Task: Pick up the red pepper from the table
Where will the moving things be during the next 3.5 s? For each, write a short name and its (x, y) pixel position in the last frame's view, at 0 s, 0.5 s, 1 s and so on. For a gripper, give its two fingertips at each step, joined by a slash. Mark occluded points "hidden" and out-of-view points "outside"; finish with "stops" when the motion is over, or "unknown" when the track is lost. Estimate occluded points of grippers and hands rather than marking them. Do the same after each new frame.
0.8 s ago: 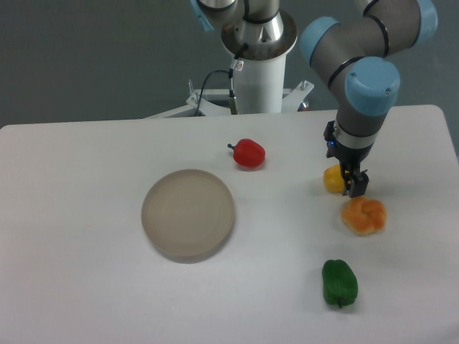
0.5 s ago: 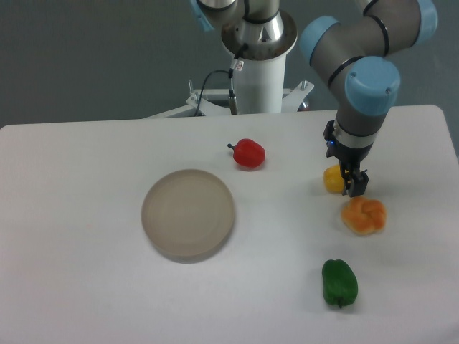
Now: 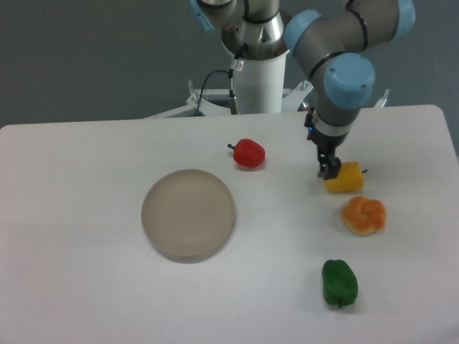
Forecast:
red pepper: (248, 153) (248, 153) (252, 155) (255, 157) (264, 158) (293, 158) (317, 166) (321, 170)
gripper: (322, 173)/(311, 140) (272, 164)/(269, 131) (248, 168)/(251, 136) (247, 165)/(249, 141) (261, 165)/(262, 153) (293, 159)/(292, 148) (322, 172)/(318, 163) (323, 173)/(320, 163)

